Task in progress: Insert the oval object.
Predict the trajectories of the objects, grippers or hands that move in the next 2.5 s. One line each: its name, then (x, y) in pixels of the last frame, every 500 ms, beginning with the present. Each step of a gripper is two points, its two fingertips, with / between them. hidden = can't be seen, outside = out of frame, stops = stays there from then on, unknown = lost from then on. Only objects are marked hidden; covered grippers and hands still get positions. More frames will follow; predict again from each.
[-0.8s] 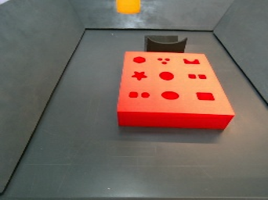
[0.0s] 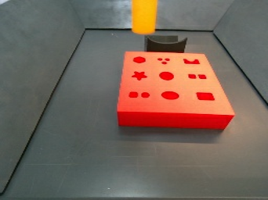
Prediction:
orange oval peg: (144, 16) (161, 29) (173, 50) (174, 70) (170, 77) (167, 83)
robot gripper: outside outside (162, 45)/(187, 45) (164, 66)/(187, 67) (161, 74)/(183, 75) (158, 82)/(178, 83)

